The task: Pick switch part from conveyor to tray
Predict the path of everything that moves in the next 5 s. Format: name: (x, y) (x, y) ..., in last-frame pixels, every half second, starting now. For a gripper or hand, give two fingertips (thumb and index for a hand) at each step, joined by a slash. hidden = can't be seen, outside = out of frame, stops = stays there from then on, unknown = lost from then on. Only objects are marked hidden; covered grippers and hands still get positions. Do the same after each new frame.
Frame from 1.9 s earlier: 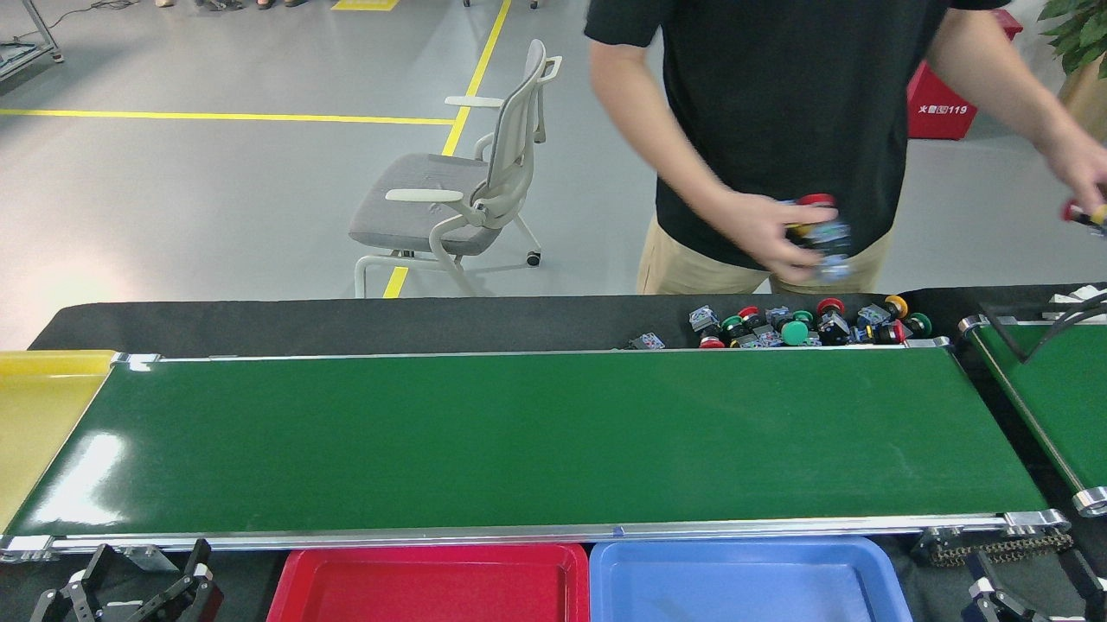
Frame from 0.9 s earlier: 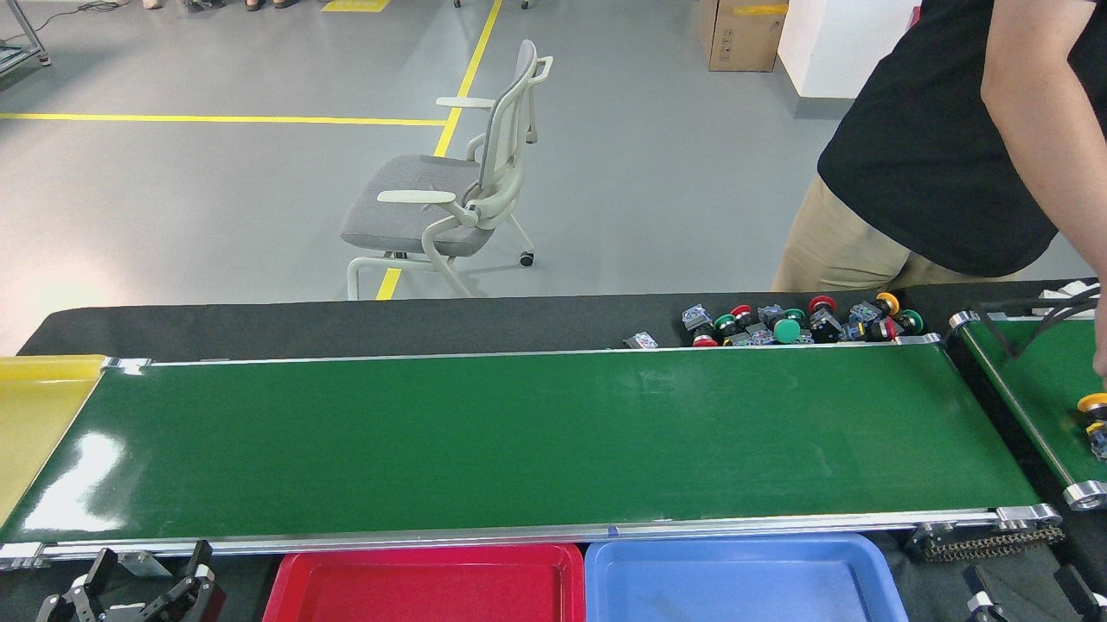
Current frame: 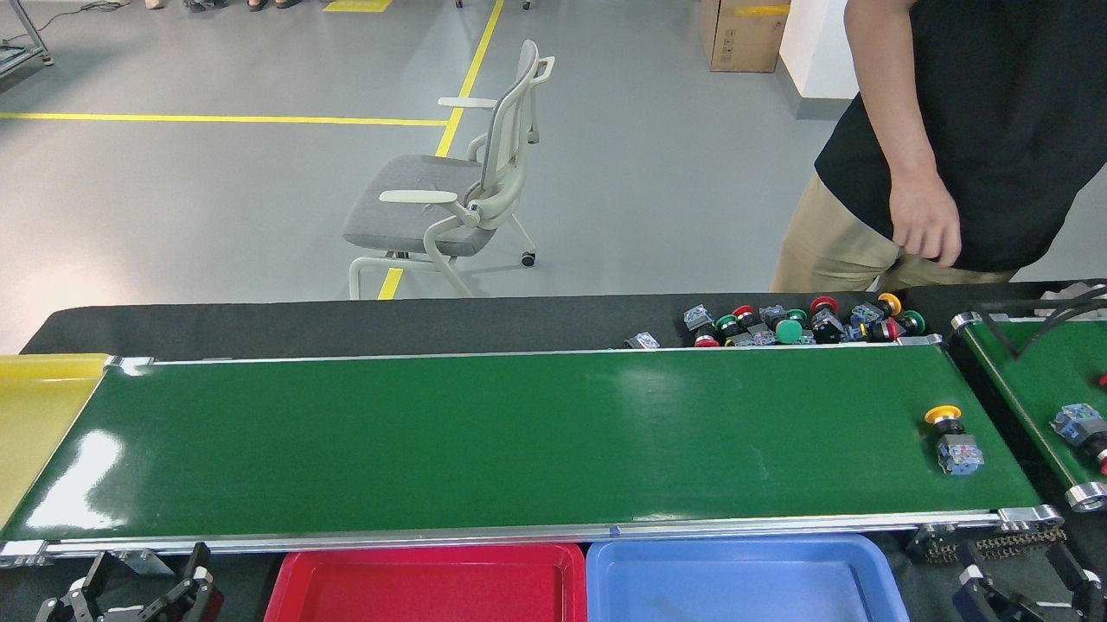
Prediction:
yellow push-button switch: (953, 441) (922, 445) (887, 447) (847, 444) (655, 518) (473, 595) (417, 618) stops
red push-button switch: (1086, 435) (1005, 462) (955, 461) (916, 452) (880, 452) (844, 454) (802, 453) (766, 456) (731, 455) (633, 504) (531, 568)
red push-button switch: (1105, 384) (1088, 393) (1049, 399) (976, 423) (927, 435) (892, 435) (851, 434) (816, 437) (781, 434) (749, 433) (716, 435)
red push-button switch: hidden hidden (1105, 389) (1080, 393) (1015, 410) (945, 427) (895, 431) (859, 432) (824, 432) (791, 433) (760, 436)
green push-button switch: hidden hidden hidden hidden (1095, 380) (1071, 383) (1020, 386) (986, 403) (952, 407) (923, 412) (894, 415)
white circuit breaker with red lever: hidden hidden hidden hidden hidden hidden hidden (1105, 401) (1083, 406) (1036, 422) (977, 438)
yellow push-button switch: (877, 311) (882, 314) hidden hidden hidden hidden hidden hidden hidden hidden (1084, 414)
green push-button switch: (789, 328) (794, 330) (796, 330) (796, 330) (796, 330) (796, 330) (791, 329) (794, 330) (794, 332) (805, 330) (836, 317)
hand on the left: (955, 242)/(948, 264) (914, 295)/(923, 320) (897, 314)/(913, 339) (895, 313)/(912, 338) (891, 309)/(906, 325) (1027, 274)/(1036, 291) (1098, 253)/(1105, 274) (825, 253)/(799, 273) (845, 302)/(814, 318) (862, 317)/(821, 341) (887, 294)/(839, 333)
hand on the right: outside (1069, 283)/(1093, 294) outside outside (1052, 302)/(1090, 301) outside outside (922, 263)/(930, 299) (902, 292)/(902, 321) (891, 308)/(887, 333) outside
robot's left gripper: (118, 556)/(206, 550) (121, 556)/(208, 550) (121, 555)/(208, 549) (121, 554)/(209, 548) (120, 554)/(208, 548) (120, 550)/(208, 545) (120, 553)/(208, 548) (123, 538)/(211, 533) (131, 530)/(217, 527) stops
robot's right gripper: (1056, 553)/(971, 548) (987, 490)/(908, 490) (932, 480)/(857, 478) (847, 447)/(840, 447) (676, 471)/(671, 476) (538, 530)/(497, 609) (943, 553)/(865, 549) (848, 493)/(773, 495) (748, 450)/(728, 451) (630, 468)/(628, 469) (600, 506)/(545, 571)

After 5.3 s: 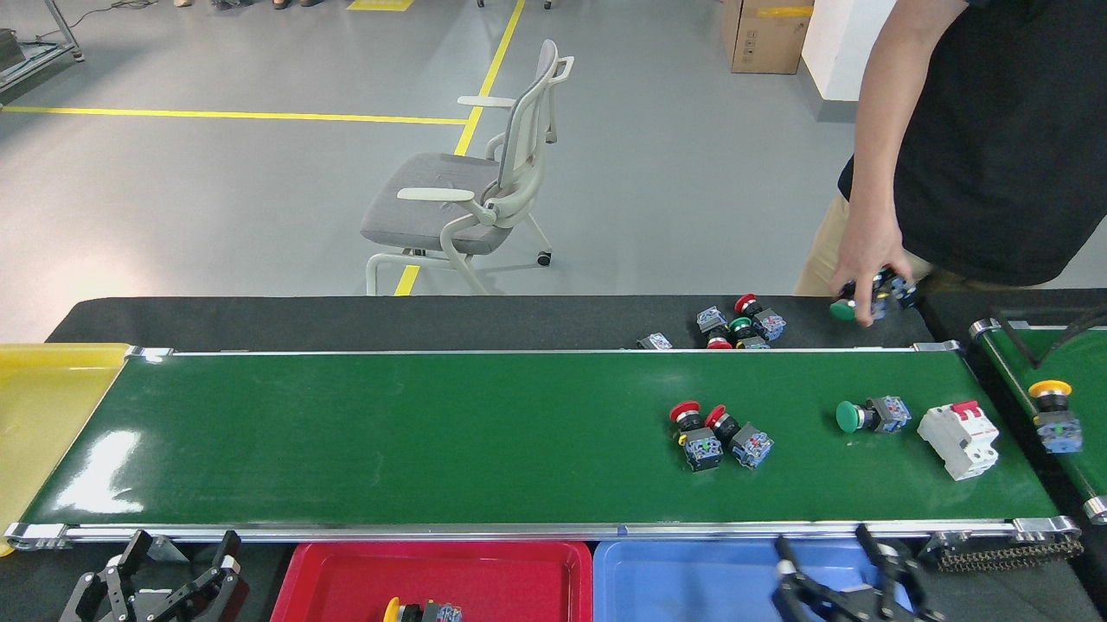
yellow push-button switch: (424, 615) (424, 615) (424, 615) (424, 615) (424, 615) (415, 616) (396, 619) hidden hidden (394, 620) hidden
red push-button switch: (695, 435) (658, 435) (621, 435) (581, 426) (531, 411) (495, 411) (453, 413) (397, 420) (377, 417) (394, 449) (408, 591)
red push-button switch: (739, 437) (701, 437) (665, 439) (627, 437) (585, 431) (525, 477) (434, 583) (422, 595) (430, 591) (442, 586) (444, 588)
green push-button switch: (874, 415) (838, 416) (802, 416) (768, 416) (732, 416) (696, 416) (654, 414) (597, 413) (573, 415) (551, 415) (516, 415)
white circuit breaker with red lever: (958, 439) (923, 441) (885, 441) (849, 441) (811, 441) (773, 441) (729, 439) (671, 434) (645, 436) (651, 438) (749, 463)
yellow push-button switch: (1055, 416) (985, 434) (951, 435) (914, 435) (873, 434) (835, 433) (792, 430) (734, 425) (709, 427) (687, 431) (649, 432)
white circuit breaker: hidden (1105, 389) (1080, 400) (1015, 406) (919, 415) (882, 414) (838, 411) (781, 403) (756, 407) (736, 411) (701, 412)
green push-button switch: (860, 306) (1065, 225) hidden hidden (1057, 460) (966, 470) (921, 467) (860, 455) (834, 460) (812, 468) (775, 469)
green push-button switch: hidden hidden hidden hidden hidden (1047, 453) (963, 468) (900, 455) (875, 462) (854, 470) (817, 472)
red push-button switch with yellow clip: hidden hidden hidden hidden hidden (1097, 375) hidden (1055, 378) (1014, 394) (951, 435) (912, 441)
green push-button switch: (747, 333) (747, 333) (747, 333) (747, 333) (747, 333) (748, 333) (751, 333) hidden hidden (1092, 425) (1041, 458)
red push-button switch: (759, 318) (763, 318) (763, 318) (763, 318) (763, 318) (766, 320) (811, 300) (948, 207) hidden hidden (1095, 411)
red push-button switch: (713, 328) (714, 328) (714, 328) (714, 328) (714, 328) (724, 329) (789, 310) (955, 235) hidden hidden hidden
green push-button switch: (656, 344) (656, 344) (656, 344) (656, 344) (656, 344) (656, 344) (649, 343) (628, 340) (639, 341) (655, 344) (656, 344)
grey office chair: (470, 187) (472, 187) (472, 187) (472, 187) (472, 187) (472, 187) (465, 188) (439, 191) (451, 189) (470, 187) (472, 186)
hand on the left: (910, 282)/(865, 323) (1091, 168)/(1093, 240) outside outside (939, 253)/(917, 277) (791, 280)/(763, 294) (835, 302)/(805, 326) (965, 204)/(943, 252) outside outside (1104, 263)/(1105, 285)
hand on the right: outside outside outside outside outside (1056, 319)/(1074, 330) (998, 238)/(997, 266) (965, 204)/(948, 259) outside outside outside
robot's left gripper: (150, 535)/(233, 536) (147, 531)/(230, 531) (148, 529)/(231, 529) (147, 528)/(230, 527) (144, 523)/(228, 522) (144, 523)/(227, 522) (233, 479)/(311, 491) (353, 452)/(424, 459) (359, 410)/(412, 414) (392, 415)/(393, 415) (380, 578)/(443, 620)
robot's right gripper: (851, 527)/(777, 539) (845, 489)/(767, 490) (721, 456)/(652, 474) (681, 431)/(616, 455) (584, 425)/(580, 426) (517, 459)/(490, 482) (583, 469)/(520, 520) (833, 511)/(753, 508) (681, 445)/(610, 461) (638, 436)/(635, 436) (745, 457)/(737, 460)

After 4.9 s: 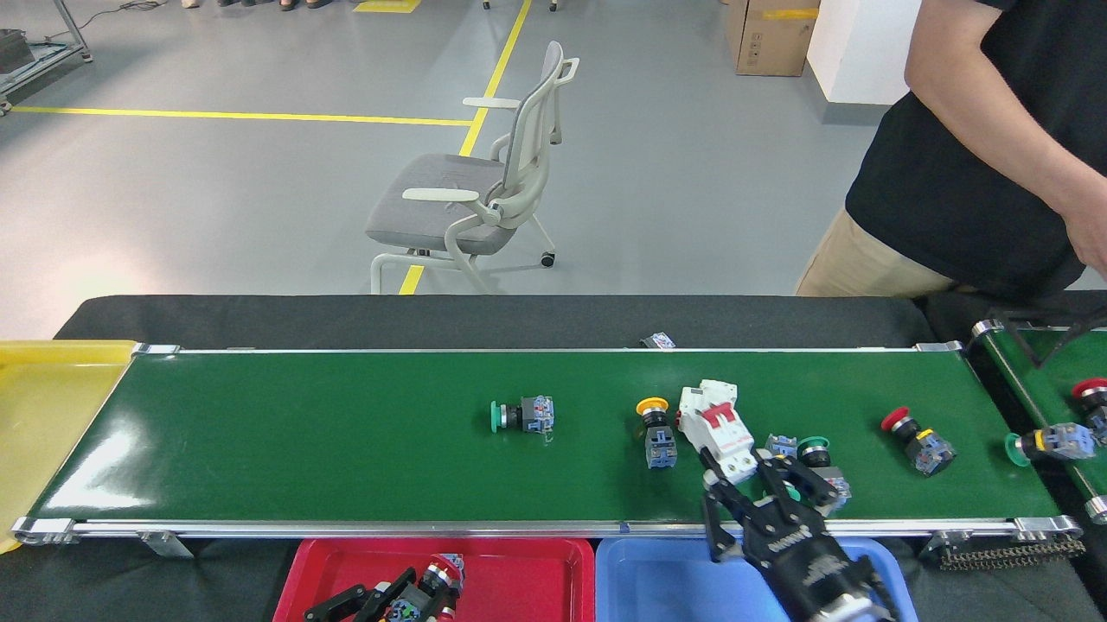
red push-button switch: (426, 589) (346, 593) (347, 586) (342, 586) (338, 587) (338, 586) (337, 587) (334, 589) (341, 586) (352, 582) (351, 581)
green push-button switch: (522, 415) (483, 418) (447, 418) (409, 419) (370, 420) (336, 419) (322, 424) (322, 435) (389, 548) (394, 593) (389, 596)
white circuit breaker with red lever: (725, 439) (835, 548) hidden hidden hidden hidden hidden hidden hidden hidden hidden
yellow push-button switch: (656, 432) (618, 434) (582, 435) (541, 435) (502, 434) (463, 434) (423, 435) (385, 437) (354, 440) (334, 438) (298, 436)
white circuit breaker: (707, 411) (670, 415) (634, 415) (595, 415) (557, 414) (519, 413) (481, 414) (443, 416) (415, 416) (397, 414) (362, 413)
green push-button switch: (782, 468) (742, 472) (702, 473) (660, 472) (615, 461) (573, 439) (539, 486) (510, 589) (520, 603) (534, 603) (534, 601)
green push-button switch: (823, 472) (783, 474) (744, 475) (702, 473) (659, 471) (613, 460) (546, 503) (466, 594) (460, 610) (479, 610) (481, 608)
red push-button switch with yellow clip: (918, 441) (881, 441) (844, 444) (804, 441) (762, 438) (722, 437) (683, 437) (644, 437) (613, 441) (592, 444) (555, 442)
green push-button switch: (1050, 444) (1010, 508) hidden (1028, 620) (1019, 618) (1014, 616) (1012, 615) (1012, 615) hidden hidden hidden
red push-button switch: (1102, 411) (1041, 415) (952, 432) (912, 429) (870, 426) (831, 425) (792, 425) (755, 425) (727, 429) (707, 434) (670, 432)
green push-button switch: hidden hidden hidden (1095, 414) (1028, 430) (955, 442) (906, 443) (869, 444) (842, 451) (823, 460) (786, 456)
red push-button switch: hidden hidden hidden hidden (1075, 391) (998, 418) (934, 436) (897, 437) (871, 443) (853, 451) (813, 449)
green push-button switch: (657, 344) (653, 344) (656, 344) (651, 343) (913, 304) (1092, 345) (1047, 402) (966, 419) (936, 430) (921, 442) (884, 439)
red push-button switch: hidden hidden hidden hidden hidden hidden hidden (1102, 390) (1082, 402) (1020, 432) (957, 439)
hand on the left: (1104, 263)/(1105, 285) outside outside (794, 296)/(757, 310) (920, 289)/(893, 306) (980, 234)/(966, 258) (863, 211)/(846, 230) (793, 193)/(780, 207) (758, 173)/(748, 185) (722, 147)/(700, 156) (603, 75)/(579, 71)
hand on the right: outside outside outside outside (977, 247)/(977, 268) (1000, 247)/(995, 265) (993, 244)/(985, 261) (951, 239)/(944, 258) (928, 233)/(936, 255) (872, 212)/(871, 236) (879, 191)/(877, 215)
robot's left gripper: (393, 571)/(454, 618) (241, 578)/(314, 603) (165, 574)/(247, 581) (249, 471)/(323, 484) (292, 439)/(363, 445) (298, 428)/(365, 430) (284, 426)/(351, 423) (322, 433)/(331, 433) (368, 565)/(428, 605) (293, 556)/(362, 580) (173, 517)/(255, 521)
robot's right gripper: (718, 437)/(712, 439) (899, 566)/(839, 608) (950, 569)/(871, 562) (803, 494)/(732, 511) (687, 473)/(622, 498) (589, 454)/(586, 456) (540, 487)/(538, 489) (498, 535)/(440, 609) (853, 494)/(772, 497) (919, 522)/(836, 512) (834, 474)/(758, 473)

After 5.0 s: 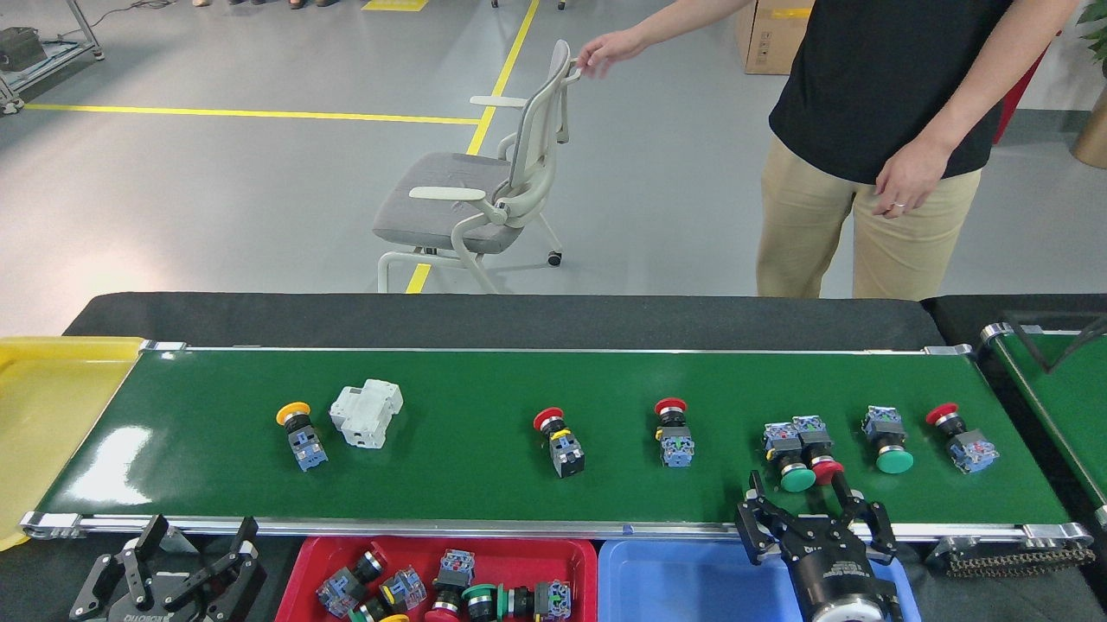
red push-button switch: (351, 581) (348, 582) (346, 581) (334, 586) (342, 584) (333, 581) (327, 576) stops
red push-button switch: (451, 586) (448, 586) (446, 584) (434, 587) (442, 587) (440, 602) stops
yellow push-button switch: (301, 435) (262, 437) (221, 435) (178, 441) (216, 428) (337, 551) (352, 571) stops
white circuit breaker: (365, 413) (327, 413) (293, 413) (251, 409) (257, 396) (228, 402) (202, 398) (171, 397) (135, 399) (91, 403) (50, 423)
red push-button switch with yellow clip: (559, 442) (518, 442) (480, 441) (431, 444) (405, 441) (365, 444) (335, 441) (299, 441) (263, 441) (217, 444) (259, 444)
red push-button switch: (673, 432) (632, 432) (594, 430) (547, 430) (519, 430) (481, 432) (451, 432) (415, 432) (378, 432) (334, 434) (308, 432)
green push-button switch: (789, 456) (751, 455) (714, 434) (677, 429) (486, 550) (447, 604) stops
red push-button switch: (816, 449) (777, 444) (743, 429) (704, 422) (504, 516) (435, 555) (454, 556) (460, 556) (459, 555) (451, 556) (449, 556)
green push-button switch: (887, 439) (846, 437) (807, 434) (763, 429) (737, 433) (700, 434) (669, 436) (633, 436) (594, 435) (550, 434) (515, 435)
red push-button switch: (960, 439) (919, 437) (880, 434) (827, 427) (802, 432) (766, 432) (736, 435) (699, 435) (671, 433) (554, 461) (507, 532)
grey office chair: (481, 185) (494, 185) (585, 185) (542, 187) (485, 214) (454, 226) stops
hand on the left: (604, 73)/(579, 69) (591, 97)/(570, 89) (702, 85)/(676, 87) (654, 78)/(635, 76) (586, 105)/(565, 102) (558, 114)/(529, 115) (844, 66)/(846, 104) (758, 141)/(755, 162) (753, 189)/(750, 205) (718, 181)/(713, 195) (596, 111)/(586, 121)
hand on the right: (877, 190)/(875, 214) (903, 206)/(903, 226) (771, 186)/(771, 201) (797, 214)/(797, 231) (818, 192)/(815, 210) (939, 198)/(941, 216) (855, 151)/(847, 171) (914, 210)/(907, 230) (918, 223)/(913, 240) (877, 219)/(872, 234) (767, 257)/(761, 271)
robot's left gripper: (167, 521)/(251, 524) (200, 466)/(271, 471) (183, 450)/(252, 449) (192, 446)/(228, 442) (220, 431)/(225, 430) (313, 550)/(377, 585) (276, 555)/(344, 585) (186, 544)/(267, 554) (218, 467)/(290, 477) (198, 446)/(257, 444) (262, 442)/(264, 442)
robot's right gripper: (837, 478)/(760, 477) (820, 473)/(746, 474) (765, 435)/(709, 439) (691, 424)/(685, 425) (530, 496)/(480, 565) (682, 473)/(618, 515) (882, 508)/(801, 499) (763, 468)/(690, 477) (677, 427)/(664, 429) (572, 431)/(563, 436) (488, 488)/(433, 559)

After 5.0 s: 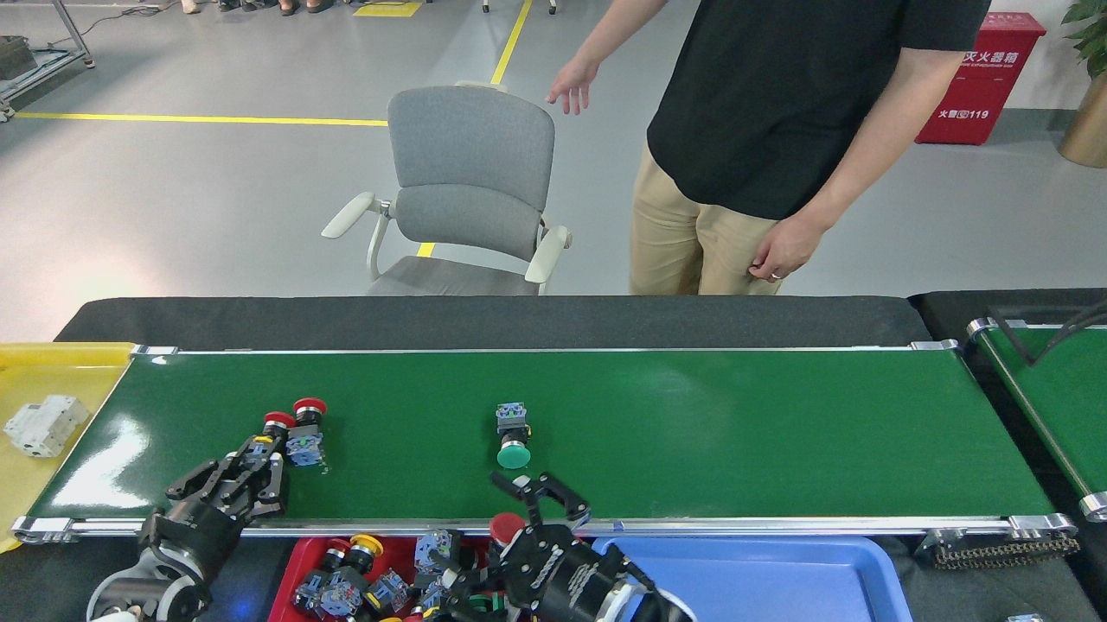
red push-button switch: (322, 577) (318, 578) (318, 575) (304, 584) (268, 605) (255, 613) (264, 609) (284, 597) (302, 586) (291, 594) (284, 598)
red push-button switch: (439, 605) (441, 605) (449, 606) (437, 611) (407, 616) (395, 618) (404, 617) (422, 614) (437, 612) (426, 615) (419, 615)
yellow push-button switch: (351, 575) (352, 578) (363, 575) (347, 583) (314, 600) (302, 607) (312, 604) (333, 593) (352, 584) (338, 592) (329, 596)
white circuit breaker: (47, 425) (43, 427) (50, 423) (27, 441) hidden hidden hidden hidden (22, 443) (4, 457) (0, 461)
green push-button switch: (528, 601) (529, 604) (536, 608) (524, 610) (497, 613) (485, 615) (494, 614) (510, 612) (524, 610) (512, 612) (505, 612)
green push-button switch: (465, 612) (467, 615) (474, 615) (462, 617) (436, 620) hidden hidden (449, 619) (461, 617) (450, 618) (443, 619)
red push-button switch with yellow clip: (265, 444) (371, 514) (412, 568) (400, 578) (367, 592) (354, 599) (363, 595) (382, 586) (397, 579) (384, 586) (375, 589)
green push-button switch: hidden (1022, 619) hidden (1008, 612) (962, 583) (944, 575) (955, 580) (983, 597) (1008, 613) (995, 605) (981, 596)
red push-button switch: (306, 432) (309, 451) (279, 449) (224, 460) (132, 495) (71, 510) (118, 513) (252, 551) (339, 610) (322, 615) (315, 617)
green push-button switch: (446, 610) (444, 612) (449, 613) (437, 615) (407, 619) (395, 620) (404, 620) (422, 617) (437, 615) (426, 617) (419, 619)
red push-button switch: (450, 556) (459, 560) (475, 561) (461, 566) (429, 578) (416, 582) (425, 579) (444, 572) (460, 567) (448, 572) (439, 574)
green push-button switch: (512, 435) (476, 437) (446, 437) (395, 443) (311, 463) (255, 476) (225, 473) (216, 460) (204, 450) (143, 464) (93, 473)
red push-button switch: (507, 539) (514, 564) (527, 568) (514, 571) (482, 579) (470, 582) (478, 579) (496, 575) (513, 572) (500, 575) (491, 575)
grey office chair: (458, 226) (436, 225) (364, 221) (270, 227) (188, 243) (161, 251) (176, 247) (213, 234) (245, 225) (222, 231) (208, 237)
hand on the left: (585, 104)/(574, 114) (521, 102)/(504, 105) (454, 104)/(430, 110) (360, 112)/(336, 118) (272, 128)/(256, 131) (339, 201)/(328, 213) (395, 236)/(393, 250) (440, 226)/(440, 240) (465, 216)/(465, 230) (452, 219)/(450, 233) (432, 218)/(434, 232)
hand on the right: (756, 261)/(751, 275) (712, 262)/(709, 278) (579, 239)/(578, 258) (561, 236)/(565, 253) (494, 242)/(497, 260) (522, 240)/(523, 257) (587, 214)/(590, 227) (616, 209)/(621, 219) (643, 228)/(641, 240) (633, 231)/(632, 244) (612, 237)/(611, 249)
robot's left gripper: (269, 445)/(271, 445) (363, 525)/(425, 557) (297, 557)/(366, 572) (139, 570)/(225, 564) (103, 542)/(187, 535) (33, 522)/(108, 503) (93, 495)/(96, 495) (307, 591)/(338, 603) (249, 618)/outside (17, 595)/(112, 585) (7, 511)/(92, 502)
robot's right gripper: (495, 480)/(439, 550) (875, 477)/(795, 474) (980, 539)/(891, 530) (964, 519)/(886, 528) (929, 521)/(859, 541) (924, 530)/(855, 552) (939, 530)/(869, 550) (976, 534)/(903, 549) (993, 548)/(918, 557) (970, 519)/(893, 519) (938, 508)/(862, 511)

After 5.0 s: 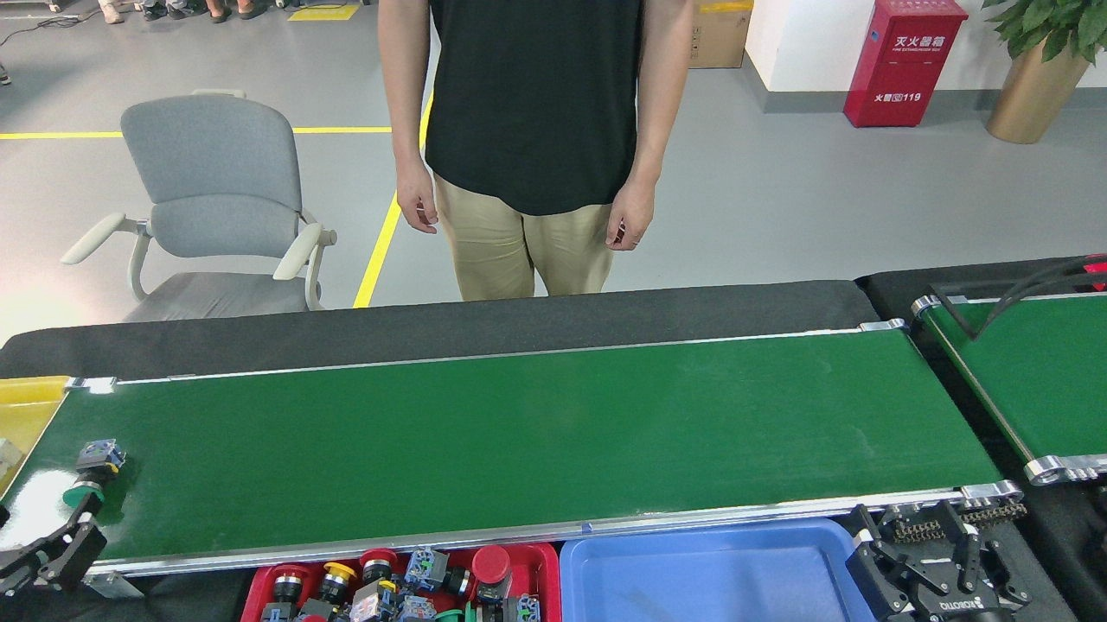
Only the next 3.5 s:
red push-button switch: (284, 598) (259, 609) (242, 616) (262, 610) (285, 598) (286, 598) (290, 594) (299, 589)
yellow push-button switch: (329, 596) (305, 607) (289, 614) (308, 609) (330, 596) (331, 596) (335, 593) (344, 589)
green push-button switch: (505, 612) (485, 615) (472, 618) (489, 614) (507, 612) (507, 612) (511, 611) (519, 610)
red push-button switch with yellow clip: (375, 589) (352, 598) (335, 607) (356, 599) (377, 589) (377, 589) (379, 586) (387, 582)
green push-button switch: (981, 596) (950, 577) (940, 576) (966, 597) (990, 601) (996, 600) (1000, 604) (1012, 612)
red push-button switch: (439, 574) (416, 581) (399, 589) (419, 582) (441, 574) (443, 574) (447, 572) (455, 570)
green push-button switch: (93, 473) (25, 506) (49, 552) (225, 579) hidden hidden hidden hidden
red push-button switch: (491, 575) (470, 581) (452, 587) (472, 582) (495, 575) (496, 576) (499, 576) (509, 574)
grey office chair: (208, 237) (166, 250) (130, 265) (162, 251) (211, 237) (211, 236) (217, 234) (232, 230)
hand on the left: (432, 218)/(434, 232) (396, 222)/(396, 235) (345, 233)/(344, 247) (315, 258)/(310, 270) (336, 282)/(332, 292) (342, 278)/(339, 288) (352, 273)/(350, 284) (362, 271)/(358, 282)
hand on the right: (612, 237)/(611, 249) (576, 235)/(576, 247) (543, 235)/(542, 247) (567, 234)/(566, 246) (557, 235)/(560, 247) (563, 237)/(566, 249) (572, 238)/(575, 251) (581, 244)/(585, 256)
robot's left gripper: (7, 511)/(92, 502) outside/(48, 510) outside/(0, 514) (262, 588)/(293, 598) outside outside (79, 612)/(172, 609) (144, 524)/(224, 538)
robot's right gripper: (938, 508)/(862, 511) (900, 500)/(828, 509) (882, 496)/(812, 509) (889, 498)/(818, 508) (922, 497)/(849, 504) (909, 480)/(834, 490) (901, 500)/(827, 512) (960, 543)/(880, 544)

